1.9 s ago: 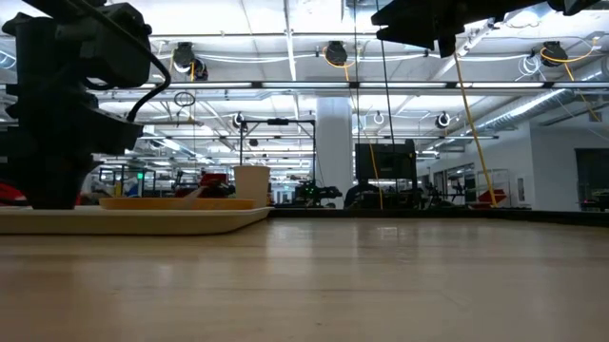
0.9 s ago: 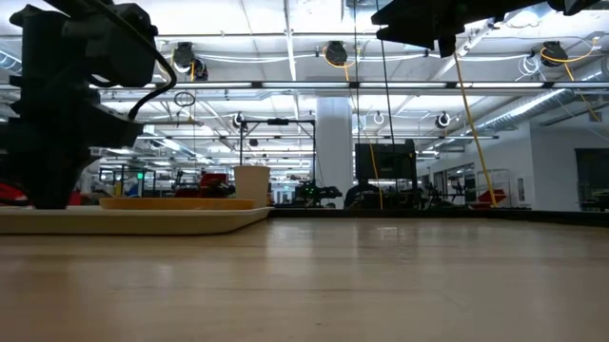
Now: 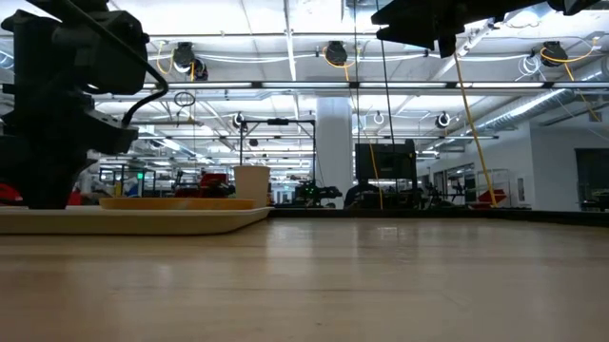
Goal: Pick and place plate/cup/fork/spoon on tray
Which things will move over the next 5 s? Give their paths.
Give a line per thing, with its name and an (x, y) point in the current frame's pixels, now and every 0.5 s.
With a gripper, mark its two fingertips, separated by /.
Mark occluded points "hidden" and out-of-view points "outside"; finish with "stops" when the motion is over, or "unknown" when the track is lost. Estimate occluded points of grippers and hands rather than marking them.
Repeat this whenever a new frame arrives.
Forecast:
robot's left gripper: (53, 220)/(43, 223) (50, 220)/(40, 223) (57, 214)/(47, 217) (125, 157)/(118, 158) (218, 37)/(217, 37) (204, 57)/(204, 57) (191, 84)/(191, 84) (182, 84)/(182, 84) (177, 72)/(177, 72) (175, 50)/(174, 49) (174, 48)/(173, 47)
robot's right gripper: (372, 20)/(378, 33) (372, 20)/(378, 33) (372, 20)/(378, 33) (371, 16)/(375, 29) (379, 18)/(380, 18) (393, 44)/(393, 44) (427, 55)/(427, 55) (460, 47)/(460, 47) (476, 60)/(476, 60) (483, 63)/(483, 63) (470, 88)/(470, 88)

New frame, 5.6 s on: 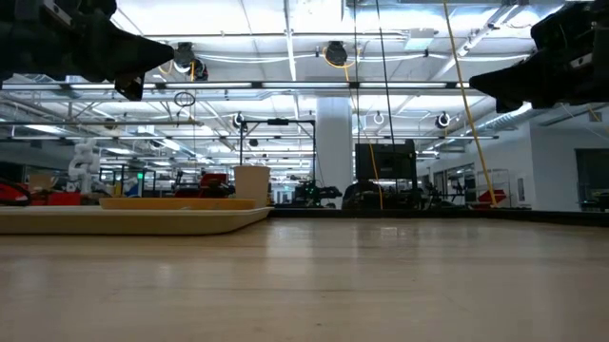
robot's left gripper: (174, 51)/(173, 50) (173, 57)/(172, 56) (167, 106)/(166, 106) (161, 71)/(160, 70) (145, 58)/(144, 57) (135, 69)/(134, 69) (139, 73)/(138, 73) stops

